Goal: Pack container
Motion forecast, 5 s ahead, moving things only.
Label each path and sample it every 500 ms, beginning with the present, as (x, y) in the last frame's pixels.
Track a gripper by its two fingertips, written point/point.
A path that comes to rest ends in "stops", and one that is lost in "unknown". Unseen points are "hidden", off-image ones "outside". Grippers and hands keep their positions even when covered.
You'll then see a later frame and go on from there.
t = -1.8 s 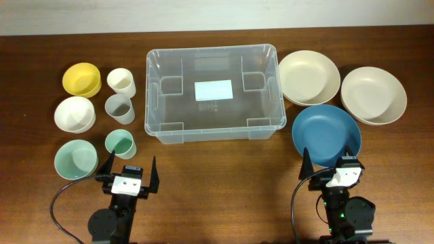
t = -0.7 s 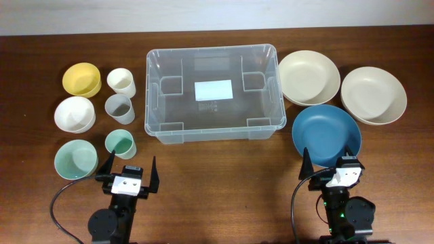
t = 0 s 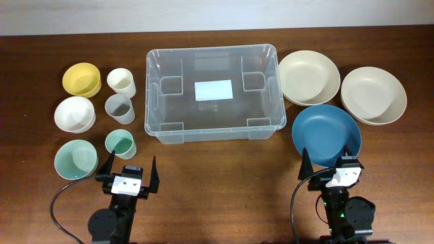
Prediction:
blue bowl: (326, 136) (326, 136) (326, 136) (326, 136) (326, 136) (326, 136) (326, 136) (326, 136) (326, 136) (322, 133) (330, 127)
robot's right gripper: (305, 149)/(342, 147) (302, 146)/(334, 140) (327, 145)/(363, 157) (316, 140)/(346, 160) (337, 146)/(358, 175) (335, 147)/(355, 175) (338, 143)/(357, 171) (336, 140)/(355, 167) (336, 148)/(349, 165) (339, 159)/(339, 159) (346, 162)/(346, 162)

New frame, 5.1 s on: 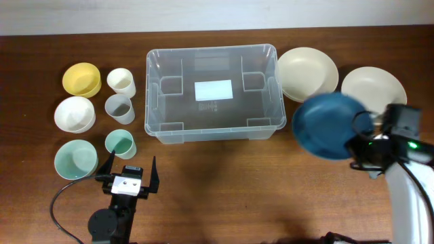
blue bowl: (332, 126) (363, 62) (292, 73) (222, 83) (195, 90) (193, 96) (192, 100) stops
robot's right gripper: (355, 153)/(355, 153) (377, 94)/(377, 94) (251, 80)/(251, 80) (222, 98)/(222, 98) (223, 105)/(223, 105) (218, 109)/(218, 109) (216, 110)/(220, 112) (211, 108)/(226, 117) (259, 43)/(290, 62) (407, 86)/(423, 122) (391, 108)/(404, 139)

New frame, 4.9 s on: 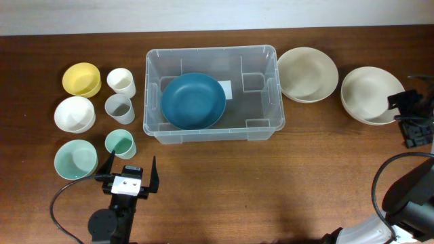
large cream bowl: (374, 96) (374, 96) (374, 96) (374, 96) (374, 99) (420, 46) (258, 30) (222, 61) (198, 86) (194, 94) (191, 95)
robot's right gripper: (393, 110)/(405, 142) (384, 110)/(397, 139) (378, 109)/(391, 135) (377, 118)/(384, 131) (386, 126)/(386, 126) outside (288, 43)/(288, 43) (234, 76)/(234, 76) (225, 93)/(225, 93) (226, 100)/(226, 100) (219, 100)/(220, 100)

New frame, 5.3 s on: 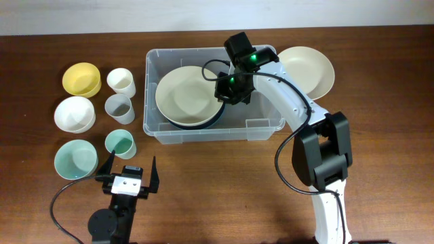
large cream bowl: (304, 74) (304, 74) (304, 74) (304, 74) (304, 74) (304, 74) (304, 74) (304, 74) (304, 74) (313, 76) (323, 78)
robot's right gripper: (219, 100)/(219, 100) (213, 98)/(227, 102) (212, 97)/(229, 103) (256, 43)/(280, 57) (344, 58)/(365, 80) (320, 85)/(340, 103) (312, 88)/(330, 103) (309, 87)/(326, 101) (312, 91)/(323, 100) (319, 95)/(319, 95) (349, 94)/(349, 94)

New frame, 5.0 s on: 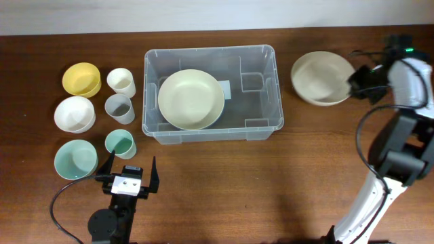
large cream bowl: (323, 79) (328, 78) (328, 78) (328, 78) (328, 78) (327, 78) (323, 76) (319, 74) (317, 73) stops
robot's right gripper: (353, 92)/(353, 92) (383, 54)/(388, 63) (342, 83)/(352, 93) (347, 90)/(360, 102) (343, 96)/(356, 107) (345, 100)/(348, 103) (346, 96)/(346, 96) (343, 89)/(343, 89) (342, 87)/(346, 91) (336, 86)/(340, 91) (336, 86)/(343, 92)

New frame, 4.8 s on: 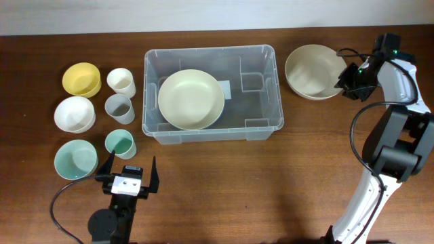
large cream bowl: (316, 73) (316, 73) (316, 73) (316, 71) (316, 62) (327, 48) (310, 31) (228, 68) (191, 89) (193, 90) (195, 90)
robot's right gripper: (336, 86)/(342, 92) (335, 88)/(342, 94) (335, 91)/(339, 95) (338, 90)/(338, 90) (338, 79)/(338, 79) (343, 71)/(343, 71) (325, 40)/(325, 40) (246, 75)/(246, 75) (223, 91)/(223, 91) stops

